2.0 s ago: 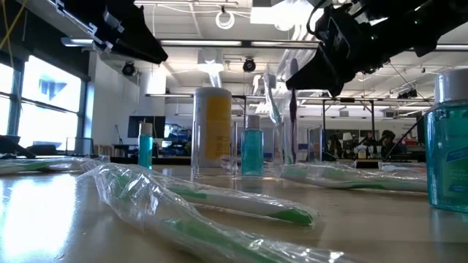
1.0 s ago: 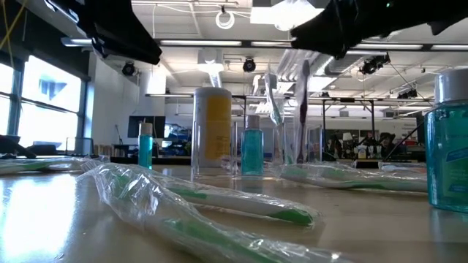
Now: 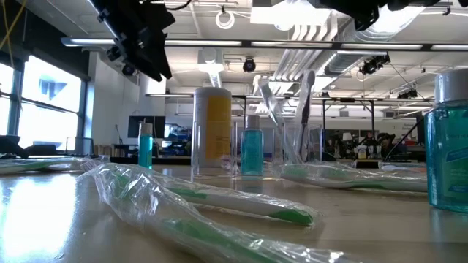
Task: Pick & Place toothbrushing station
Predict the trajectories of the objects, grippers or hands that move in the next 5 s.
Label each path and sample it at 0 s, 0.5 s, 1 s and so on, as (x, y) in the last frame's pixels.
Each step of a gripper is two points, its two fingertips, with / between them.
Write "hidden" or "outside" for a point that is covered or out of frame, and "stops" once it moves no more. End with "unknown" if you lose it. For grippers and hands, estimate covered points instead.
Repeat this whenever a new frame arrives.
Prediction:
robot's left gripper: (162, 79)/(171, 77) (155, 86)/(165, 84) (150, 92)/(159, 91) (144, 107)/(157, 104) (139, 111)/(155, 107) (145, 125)/(162, 123) (140, 127)/(158, 124) (137, 134)/(155, 131) (140, 144)/(159, 142) (142, 144)/(160, 142) (146, 143)/(155, 143)
robot's right gripper: outside outside outside/(323, 9) outside/(324, 10) outside/(322, 8) outside/(324, 5) outside/(326, 4) outside/(328, 2) outside/(329, 5) stops

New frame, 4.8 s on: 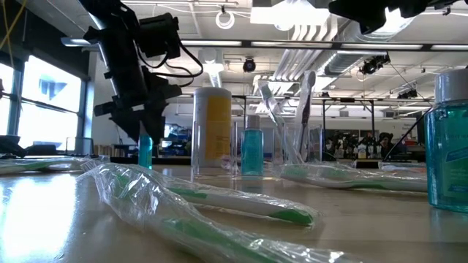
blue mouthwash bottle: (146, 148) (145, 142) (148, 104) (204, 68) (239, 59) (248, 85) (257, 99) (256, 117) (255, 135) (253, 141) (255, 144)
robot's left gripper: (144, 144)/(157, 142) (146, 143)/(152, 142) (153, 99)/(158, 97) (207, 16)/(208, 10) (252, 63)/(250, 59) (262, 83)/(259, 80) (262, 95)/(259, 93) (261, 115)/(258, 114) (261, 128)/(259, 128) (259, 138)/(257, 138) (257, 139)/(254, 138)
robot's right gripper: outside/(329, 7) outside/(329, 7) outside/(330, 12) (346, 1)/(331, 17) (347, 7)/(332, 21) (348, 12)/(333, 26) stops

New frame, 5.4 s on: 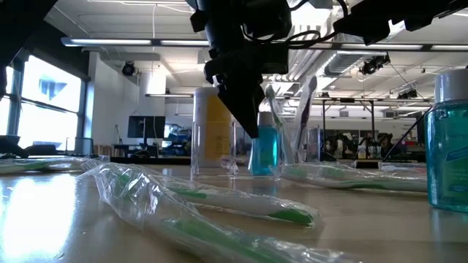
robot's left gripper: (256, 139)/(254, 138) (255, 138)/(253, 137) (257, 121)/(255, 118) (248, 121)/(245, 118) (234, 101)/(232, 98) (192, 97)/(190, 94) (155, 82)/(145, 76) (137, 73)/(123, 69) (143, 65)/(132, 60) (130, 104)/(118, 101) (186, 78)/(176, 71)
robot's right gripper: (350, 14)/(334, 28) (350, 14)/(334, 28) (349, 14)/(334, 27) (349, 14)/(334, 28) (350, 18)/(334, 30) (349, 17)/(333, 29) outside outside outside/(427, 15) (462, 24)/(413, 56) outside/(441, 80)

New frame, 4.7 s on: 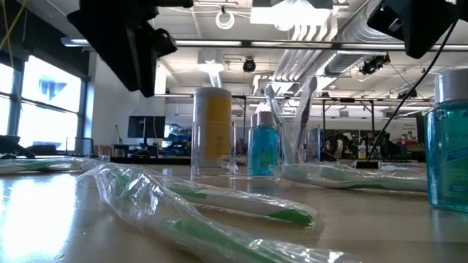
blue mouthwash bottle: (455, 145) (455, 145) (455, 145) (453, 145) (448, 146) (443, 146) (438, 146) (412, 132) (389, 116) (373, 105) (356, 95)
robot's left gripper: (153, 96)/(141, 91) (185, 79)/(175, 71) (194, 73)/(185, 64) (194, 72)/(186, 63) (194, 72)/(186, 63) (202, 67)/(194, 56) (247, 54)/(241, 38) (264, 47)/(260, 29) (267, 75)/(264, 63) (275, 65)/(272, 46) (276, 71)/(274, 41)
robot's right gripper: outside/(419, 58) outside/(430, 89) outside/(433, 103) outside/(432, 123) (467, 116)/(436, 127) (462, 117)/(436, 126) (454, 117)/(429, 125) (431, 110)/(409, 117) (412, 96)/(391, 103) (386, 77)/(368, 84) (378, 74)/(360, 81)

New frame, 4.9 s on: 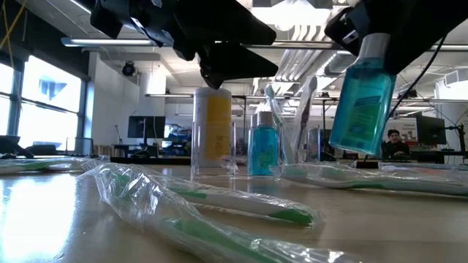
blue mouthwash bottle: (365, 99) (322, 79) (282, 48) (280, 49) (279, 51) (278, 50) (278, 50) (284, 15) hidden hidden hidden
robot's left gripper: (276, 72)/(273, 42) (281, 61)/(279, 29) (282, 60)/(279, 28) (285, 69)/(285, 45) (283, 72)/(284, 50) (281, 71)/(282, 63) (281, 69)/(281, 66) (289, 28)/(289, 25) outside outside outside
robot's right gripper: (383, 75)/(364, 82) (340, 57)/(326, 63) (299, 33)/(291, 37) (294, 37)/(286, 40) (293, 36)/(286, 40) (296, 33)/(288, 37) (306, 29)/(293, 29) outside outside outside outside

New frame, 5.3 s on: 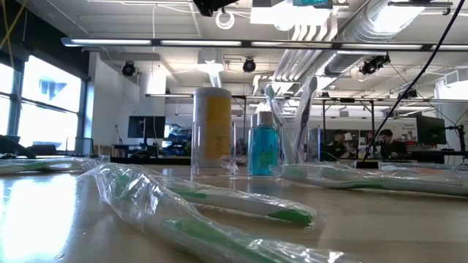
blue mouthwash bottle: (311, 1) (363, 3) (365, 0) hidden (368, 1) (370, 1) (371, 1) (373, 1) (377, 1) (382, 1) (387, 2)

